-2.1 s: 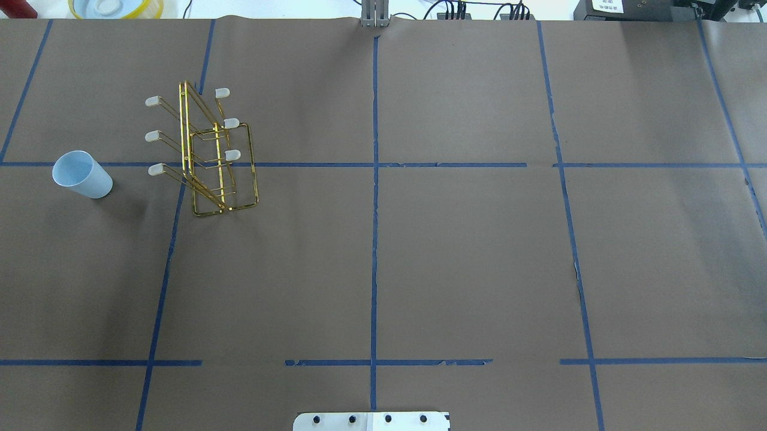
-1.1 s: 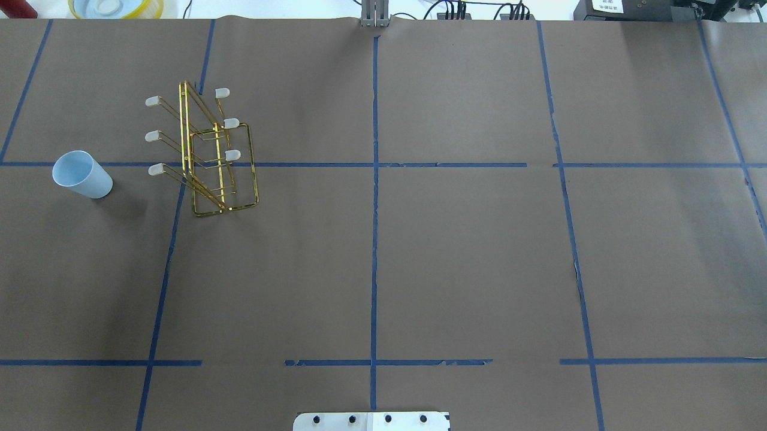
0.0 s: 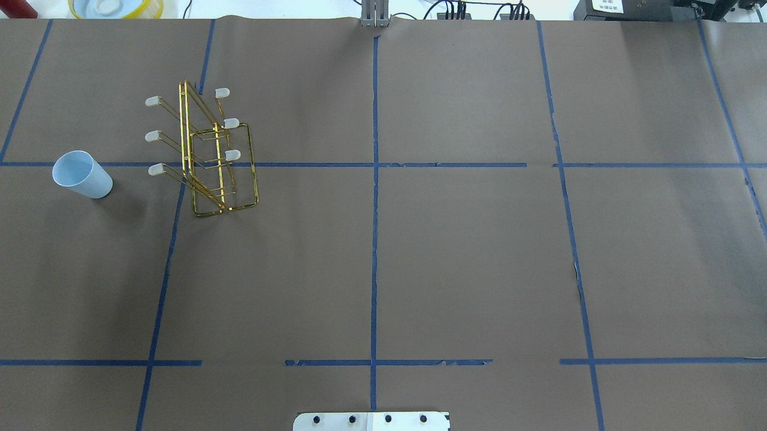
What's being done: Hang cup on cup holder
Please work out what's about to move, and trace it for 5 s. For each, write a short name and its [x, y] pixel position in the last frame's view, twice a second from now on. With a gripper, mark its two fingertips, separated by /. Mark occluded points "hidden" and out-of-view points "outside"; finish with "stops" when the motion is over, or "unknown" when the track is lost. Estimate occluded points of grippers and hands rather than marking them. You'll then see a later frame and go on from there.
robot's left gripper: outside outside outside outside outside/[37, 109] [6, 140]/[55, 136] [11, 164]/[59, 157] [29, 166]/[76, 160] [36, 172]/[84, 167] [46, 180]/[93, 175] [59, 181]/[104, 176]

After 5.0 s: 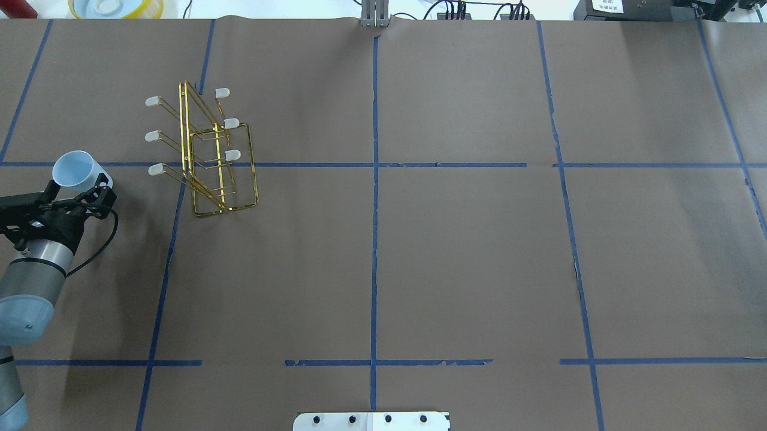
light blue cup: [83, 175] [79, 173] [74, 171] [73, 168] [75, 167] [80, 159] [58, 147] [36, 141] [23, 128] [3, 118] [5, 138]
robot's left gripper: [59, 181]/[104, 176] [60, 179]/[105, 174] [60, 171]/[104, 164] [64, 169]/[107, 162] [73, 169]/[105, 164] [78, 161]/[109, 158] [56, 146]/[93, 151] [25, 131]/[68, 147] outside/[38, 129] outside outside

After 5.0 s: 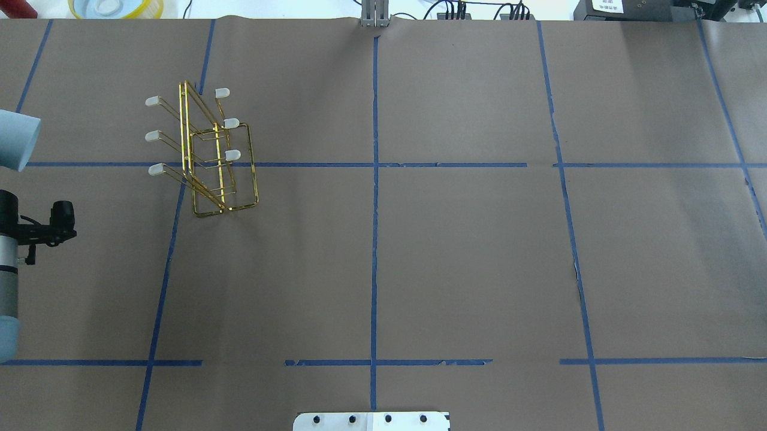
light blue cup: [5, 138] [37, 160] [70, 181] [92, 181] [106, 180] [108, 174] [112, 170] [122, 167] [129, 163] [139, 166] [149, 173]
robot's left gripper: outside [35, 144]/[23, 159] [67, 152]/[54, 165] [89, 153]/[75, 166] [108, 154]/[93, 167] [104, 146]/[89, 159] [112, 144]/[97, 157] [117, 141]/[102, 154] [125, 137]/[110, 150] [138, 139]/[121, 152] [146, 141]/[128, 153]

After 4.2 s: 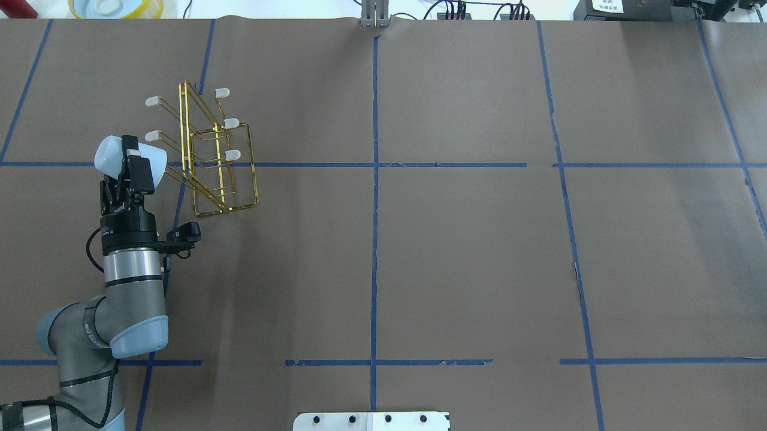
light blue cup: [132, 162] [142, 168] [152, 175] [162, 182] stops
robot's left gripper: [130, 138]/[114, 150] [141, 140]/[124, 152] [148, 141]/[129, 153] [152, 142]/[127, 159] [138, 130]/[115, 148] [76, 122]/[67, 144] [25, 120]/[50, 147] [35, 134]/[87, 162] [43, 149]/[105, 171] [80, 166]/[135, 182] [101, 164]/[146, 183]

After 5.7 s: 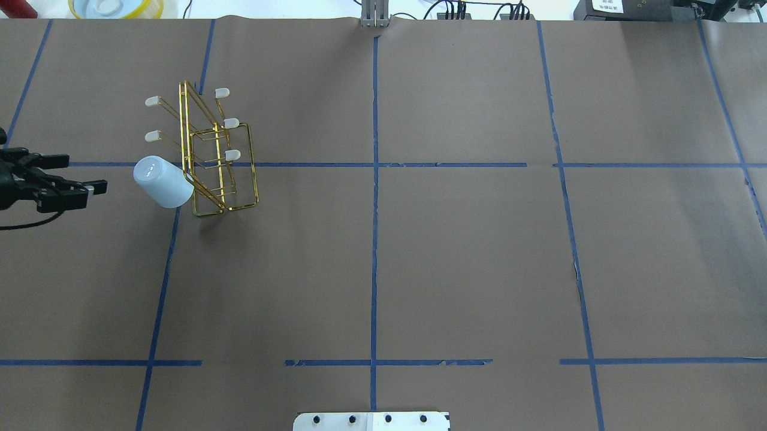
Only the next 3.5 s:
robot's left gripper: [72, 161]/[107, 185] outside/[27, 155] outside outside outside outside outside outside

